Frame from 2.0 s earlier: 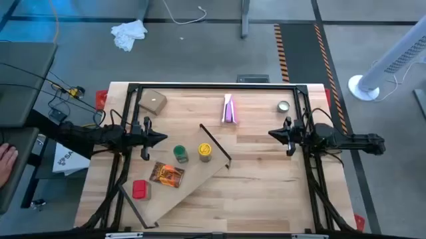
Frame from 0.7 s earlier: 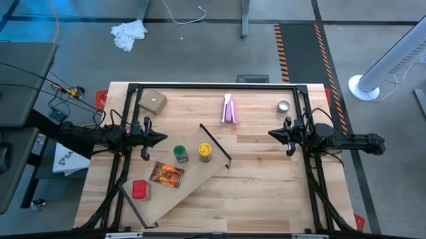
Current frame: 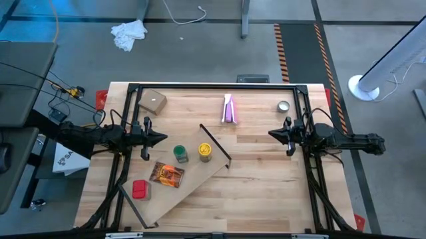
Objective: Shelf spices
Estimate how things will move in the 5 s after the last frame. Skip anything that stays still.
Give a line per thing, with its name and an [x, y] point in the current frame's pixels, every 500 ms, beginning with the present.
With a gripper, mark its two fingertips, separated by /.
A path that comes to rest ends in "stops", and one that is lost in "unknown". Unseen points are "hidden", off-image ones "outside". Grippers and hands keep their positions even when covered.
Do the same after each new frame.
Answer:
robot's left gripper: [167, 137]/[167, 137] [167, 137]/[167, 137] [167, 137]/[167, 137] [167, 137]/[167, 137] [167, 137]/[167, 137] [167, 134]/[167, 135] [150, 114]/[150, 114] [156, 124]/[156, 124] [146, 160]/[146, 160] [148, 142]/[148, 142] [148, 137]/[148, 137]
robot's right gripper: [268, 133]/[268, 133] [268, 133]/[268, 133] [268, 133]/[268, 133] [280, 119]/[280, 119] [267, 106]/[267, 106] [229, 105]/[229, 105] [225, 100]/[225, 100] [226, 94]/[226, 94] [230, 126]/[230, 126] [221, 164]/[221, 164] [222, 156]/[222, 156]

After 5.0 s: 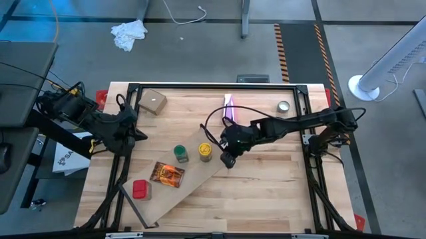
wooden shelf with black frame: [176, 174] [183, 170] [188, 167] [189, 166] [189, 165] [192, 159] [195, 150] [198, 141] [198, 138] [201, 138] [208, 141]
red-lidded spice tin: [141, 190] [153, 187] [159, 184] [161, 183] [161, 182] [162, 173] [163, 159] [164, 145] [165, 139] [168, 137] [178, 135]
yellow-lidded spice jar: [205, 153] [211, 144] [214, 138] [215, 137] [215, 136] [219, 133] [223, 129] [228, 125] [229, 124] [233, 129] [241, 139]
green-lidded spice jar: [181, 154] [187, 147] [191, 143] [192, 142] [193, 141] [196, 136] [201, 129] [206, 121] [207, 119] [212, 121] [221, 127]
orange seasoning packet: [167, 175] [175, 169] [180, 166] [182, 165] [182, 165] [184, 158] [186, 148] [189, 137] [190, 134] [192, 134] [200, 136]
pink package: [229, 110] [229, 110] [229, 110] [229, 110] [229, 110] [230, 109] [233, 107] [235, 106] stops
robot's left gripper: [148, 137]/[148, 137] [144, 141]/[144, 141] [130, 170]/[130, 170] [133, 206]/[133, 206] [140, 193]/[140, 193] [139, 173]/[139, 173] [145, 150]/[145, 150] [147, 138]/[147, 138] [147, 130]/[147, 130] [152, 126]/[152, 126] [163, 127]/[163, 127]
robot's right gripper: [222, 156]/[222, 156] [225, 145]/[225, 145] [228, 136]/[228, 136] [227, 137]/[227, 137] [224, 137]/[224, 137] [232, 116]/[232, 116] [247, 111]/[247, 111] [261, 117]/[261, 117] [252, 126]/[252, 126] [249, 137]/[249, 137] [256, 149]/[256, 149]

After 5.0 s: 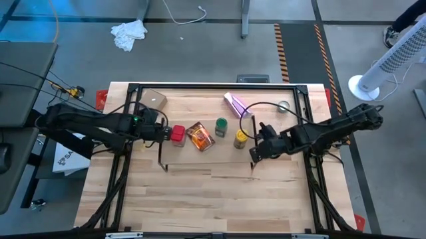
wooden shelf with black frame: [208, 141] [220, 142] stops
red-lidded spice tin: [178, 135] [190, 137] [192, 137] [192, 137] [192, 137] [192, 137] [192, 137] [192, 137] [192, 137] [189, 137] [178, 136]
yellow-lidded spice jar: [241, 139] [253, 139] stops
green-lidded spice jar: [221, 127] [233, 128] stops
orange seasoning packet: [200, 136] [212, 137] stops
robot's left gripper: [163, 127]/[163, 127] [173, 130]/[173, 130] [171, 125]/[171, 125] [181, 120]/[182, 121] [187, 106]/[182, 114] [193, 105]/[192, 112] [176, 123]/[189, 128] [183, 129]/[197, 133] [183, 133]/[196, 137] [186, 134]/[197, 138] [171, 137]/[179, 142]
robot's right gripper: [256, 149]/[256, 149] [269, 145]/[269, 145] [274, 140]/[274, 140] [278, 134]/[278, 134] [275, 132]/[275, 132] [277, 132]/[277, 132] [284, 132]/[284, 132] [284, 130]/[284, 130] stops

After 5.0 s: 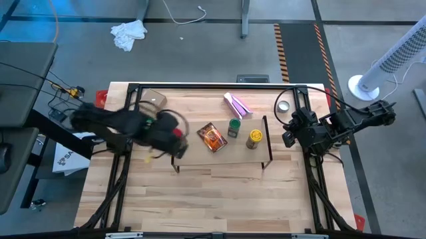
red-lidded spice tin: [178, 136] [159, 167] [152, 180] [155, 175] [153, 175] stops
yellow-lidded spice jar: [254, 139] [254, 139] [254, 139] [254, 139] [254, 139] [254, 139] [254, 139] [254, 138] [254, 137] [256, 136] [269, 140]
robot's left gripper: [171, 137]/[179, 142] [146, 177]/[151, 186] [148, 179]/[154, 185] [146, 170]/[156, 178] [142, 163]/[155, 174] [143, 152]/[157, 161] [147, 155]/[160, 164] [148, 155]/[162, 164] [152, 149]/[166, 157] [153, 147]/[167, 155] [153, 146]/[168, 154]
robot's right gripper: [283, 127]/[283, 127] [283, 128]/[283, 128] [283, 128]/[283, 128] [283, 127]/[283, 127] [278, 125]/[279, 124] [259, 137]/[264, 126] [251, 144]/[255, 129] [251, 139]/[258, 126] [249, 140]/[256, 126] [252, 138]/[256, 130] [266, 138]/[268, 128]

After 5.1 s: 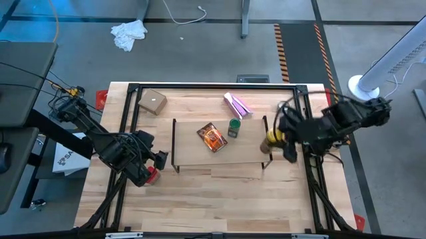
yellow-lidded spice jar: [272, 141] [282, 177] [282, 171] [282, 169] [284, 173] [284, 176] stops
robot's right gripper: [269, 147]/[270, 137] [280, 180]/[281, 171] [280, 171]/[284, 163] [279, 171]/[284, 162] [284, 177]/[289, 168] [287, 180]/[292, 170] [284, 183]/[289, 173] [285, 184]/[289, 172] [283, 176]/[287, 164] [244, 133]/[249, 120] [235, 137]/[240, 123]

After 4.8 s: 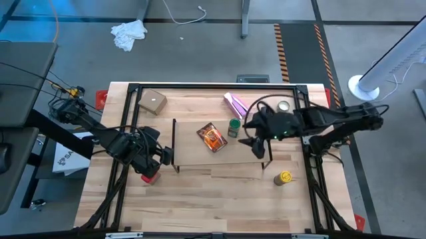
green-lidded spice jar: [234, 128] [233, 127] [233, 124] [233, 123] [233, 123] [243, 125] [265, 153] [276, 184] [273, 190] [269, 189] [267, 188]
robot's left gripper: [158, 142]/[173, 149] [158, 141]/[173, 148] [158, 140]/[173, 147] [158, 140]/[173, 147] [158, 140]/[173, 147] [159, 139]/[173, 145] [160, 128]/[175, 135] [161, 123]/[177, 130] [164, 129]/[180, 136] [164, 130]/[179, 137] [170, 129]/[184, 138]
robot's right gripper: [238, 141]/[242, 127] [230, 135]/[234, 121] [230, 125]/[235, 111] [230, 124]/[232, 111] [229, 128]/[231, 116] [234, 129]/[236, 121] [266, 154]/[269, 147] [277, 194]/[279, 186] [265, 190]/[267, 182] [266, 198]/[267, 185] [267, 187]/[269, 173]

